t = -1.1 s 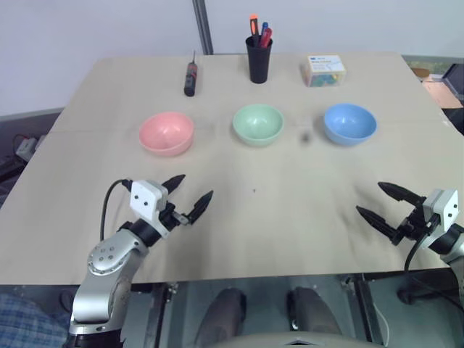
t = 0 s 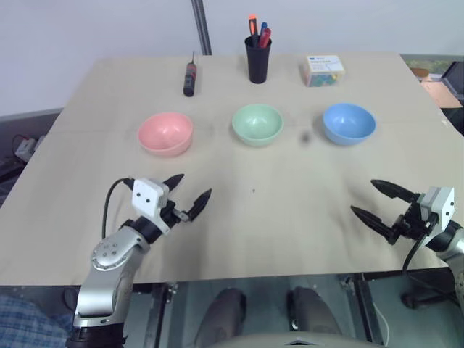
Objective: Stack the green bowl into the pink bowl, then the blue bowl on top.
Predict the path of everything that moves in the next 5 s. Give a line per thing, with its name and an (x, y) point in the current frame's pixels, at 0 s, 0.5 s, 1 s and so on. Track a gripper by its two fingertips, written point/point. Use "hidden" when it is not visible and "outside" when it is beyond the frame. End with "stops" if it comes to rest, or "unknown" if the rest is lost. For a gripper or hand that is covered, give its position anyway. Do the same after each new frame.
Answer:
pink bowl: (167, 134) (167, 134) (167, 133) (166, 131) (206, 152) (246, 178) (255, 184) (255, 180) (255, 180) (254, 180) (249, 181)
left gripper: (184, 174)/(212, 189) (179, 161)/(205, 174) (175, 145)/(197, 157) (174, 137)/(186, 148) (214, 167)/(219, 174) (247, 196)/(253, 203) (242, 189)/(253, 202) (226, 165)/(244, 188) (177, 158)/(202, 180) (148, 157)/(178, 176) (136, 163)/(170, 179)
right gripper: (370, 181)/(351, 206) (355, 175)/(337, 205) (347, 171)/(329, 204) (343, 168)/(326, 203) (345, 168)/(327, 203) (345, 169)/(327, 204) (345, 170)/(327, 205) (345, 172)/(328, 206) (336, 158)/(320, 192) (301, 116)/(288, 150) (255, 108)/(248, 139)

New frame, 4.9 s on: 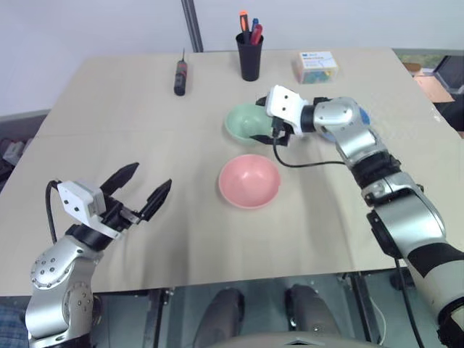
green bowl: (250, 124) (250, 124) (257, 120) (249, 106) (240, 164) (249, 185) stops
blue bowl: (343, 121) (343, 121) (343, 121) (338, 119) (341, 119) (345, 120) (345, 120) (339, 117) (350, 117) (304, 94) (277, 130)
left gripper: (139, 162)/(172, 179) (125, 163)/(161, 177) (122, 160)/(160, 173) (132, 157)/(167, 172) (152, 146)/(181, 168) (176, 150)/(196, 178) (200, 136)/(221, 163) (218, 128)/(237, 157) (217, 130)/(236, 158) (207, 135)/(226, 162) (194, 151)/(213, 177)
right gripper: (255, 103)/(249, 137) (252, 126)/(243, 149) (252, 133)/(246, 140) (246, 128)/(244, 136) (249, 191)/(252, 199) (249, 194)/(262, 220) (304, 129)/(303, 154) (347, 124)/(337, 142) (337, 130)/(329, 138) (302, 115)/(294, 128) (290, 130)/(282, 150)

